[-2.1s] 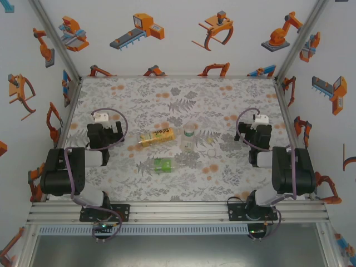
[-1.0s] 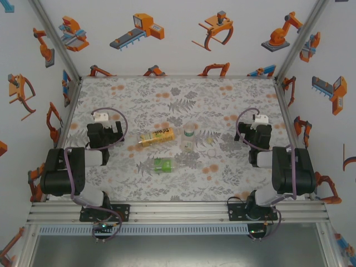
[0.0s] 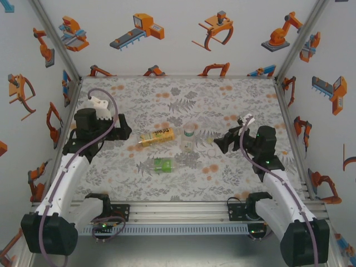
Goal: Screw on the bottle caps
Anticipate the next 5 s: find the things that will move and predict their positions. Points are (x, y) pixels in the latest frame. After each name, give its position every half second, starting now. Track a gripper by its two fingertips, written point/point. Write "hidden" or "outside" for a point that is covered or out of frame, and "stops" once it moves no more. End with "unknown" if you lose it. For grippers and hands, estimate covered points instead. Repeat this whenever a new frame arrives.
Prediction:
clear bottle with teal label: (188, 138) (186, 137) (184, 136) (183, 135) (186, 131) (189, 136) (190, 139) (188, 138) (188, 139) (188, 139) (175, 137)
robot's left gripper: (111, 120)/(129, 121) (109, 129)/(128, 131) (112, 129)/(131, 131) (115, 130)/(133, 132) (117, 131)/(135, 133) (130, 125)/(145, 132) (157, 127)/(163, 144) (178, 132)/(182, 154) (189, 137)/(190, 156) (189, 141)/(190, 155) (174, 135)/(178, 149)
robot's right gripper: (217, 132)/(229, 124) (196, 140)/(206, 129) (181, 132)/(189, 120) (173, 134)/(179, 123) (174, 130)/(179, 121) (180, 130)/(186, 121) (181, 138)/(186, 127) (182, 137)/(183, 125) (180, 139)/(181, 126) (181, 139)/(182, 127) (191, 138)/(198, 123)

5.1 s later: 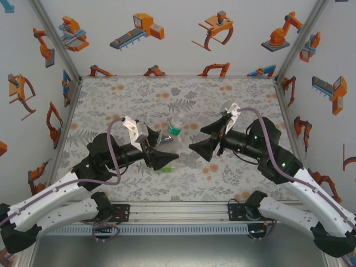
clear bottle with teal label: (171, 136) (164, 137) (162, 137) (161, 137) (160, 137) (159, 137) (156, 136) (156, 136) (158, 138) (163, 147) (168, 156)
robot's left gripper: (171, 135)/(175, 149) (161, 137)/(167, 150) (161, 139)/(166, 151) (160, 139)/(165, 152) (159, 139)/(164, 151) (158, 139)/(163, 151) (155, 139)/(161, 150) (155, 139)/(161, 151) (156, 139)/(162, 151) (157, 150)/(163, 162) (160, 156)/(164, 169)
robot's right gripper: (192, 135)/(201, 122) (196, 132)/(208, 128) (202, 139)/(213, 140) (207, 144)/(218, 145) (206, 145)/(217, 146) (207, 146)/(216, 146) (207, 145)/(216, 146) (207, 145)/(215, 145) (208, 144)/(216, 145) (201, 140)/(208, 138) (195, 148)/(197, 140)

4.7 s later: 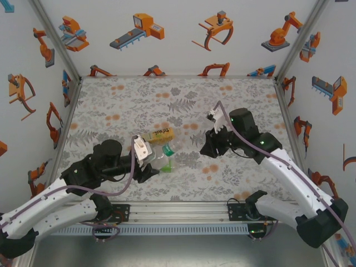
clear bottle with teal label: (165, 152) (169, 158) (172, 162) (173, 164) (173, 166) (173, 167) (171, 166) (172, 166) stops
white bottle cap: hidden (196, 155) (194, 157) (192, 159) (191, 161) stops
robot's left gripper: (157, 153)/(162, 166) (163, 158)/(166, 171) (165, 161)/(167, 174) (166, 163)/(167, 177) (166, 164)/(167, 178) (166, 165)/(167, 179) (165, 164)/(165, 178) (166, 165)/(166, 178) stops
robot's right gripper: (198, 143)/(204, 138) (194, 151)/(195, 142) (190, 156)/(190, 146) (189, 158)/(188, 148) (188, 160)/(187, 150) (189, 161)/(188, 151) stops

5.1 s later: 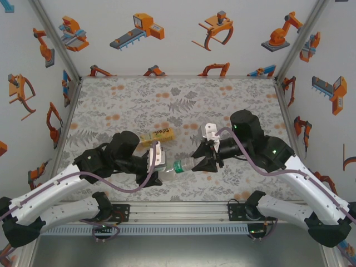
clear bottle with teal label: (174, 168) (174, 168) (173, 170) (173, 171) (173, 169) (173, 166) (174, 162) (174, 162) (172, 160) (168, 155) (168, 155)
white bottle cap: (194, 163) (193, 164) (192, 166) (192, 167) (191, 166) (190, 163) (191, 158) (192, 158) (191, 156) (187, 151) (186, 152)
robot's left gripper: (168, 167)/(167, 180) (167, 168)/(167, 180) (166, 169)/(166, 181) (167, 169)/(166, 182) (167, 169)/(166, 181) (166, 165)/(166, 177) (168, 160)/(169, 172) (169, 160)/(169, 173) (166, 158)/(167, 171) (161, 152)/(163, 165) (160, 153)/(162, 166)
robot's right gripper: (189, 164)/(188, 153) (189, 165)/(187, 154) (187, 167)/(186, 156) (187, 167)/(186, 157) (185, 160)/(188, 155) (189, 150)/(193, 155) (190, 144)/(195, 152) (194, 141)/(202, 140) (191, 148)/(197, 137) (189, 134)/(197, 139) (187, 137)/(193, 143)

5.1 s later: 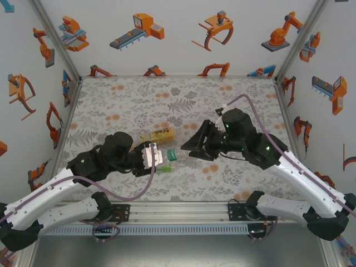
robot's left gripper: (160, 153)/(162, 166) (160, 153)/(162, 166) (160, 154)/(162, 167) (160, 153)/(162, 166) (161, 152)/(162, 165) (164, 153)/(165, 166) (166, 156)/(166, 170) stops
robot's right gripper: (187, 137)/(193, 143) (186, 138)/(193, 145) (186, 139)/(191, 145) (185, 139)/(191, 146) (187, 139)/(191, 145) (187, 138)/(192, 138) (193, 151)/(194, 140) (191, 154)/(190, 142) (189, 154)/(189, 142) (189, 153)/(188, 142) (188, 150)/(189, 142)

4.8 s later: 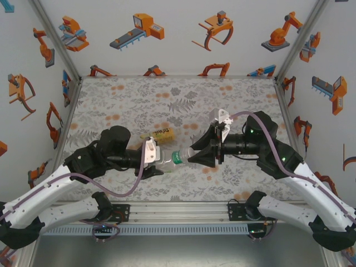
clear bottle with teal label: (172, 159) (172, 154) (172, 153) (176, 151) (176, 152) (177, 161) (177, 163) (176, 164) (175, 160) (173, 156) (174, 152)
white bottle cap: (191, 154) (190, 151) (189, 149) (193, 145) (193, 147) (194, 156) (195, 158) (194, 159) (192, 155) (189, 150) (192, 146)
robot's left gripper: (168, 157)/(168, 170) (166, 152)/(168, 165) (163, 151)/(166, 164) (172, 149)/(174, 162) (172, 151)/(173, 165) (173, 162)/(172, 175) (174, 163)/(173, 176) (173, 163)/(173, 176) (170, 156)/(171, 169) (167, 154)/(169, 167) (171, 152)/(172, 165)
robot's right gripper: (188, 150)/(189, 141) (187, 139)/(191, 136) (188, 136)/(192, 143) (194, 131)/(203, 139) (200, 132)/(208, 129) (194, 161)/(195, 140) (190, 163)/(190, 146) (190, 161)/(190, 149) (187, 142)/(192, 139) (189, 136)/(195, 143) (194, 132)/(204, 132)

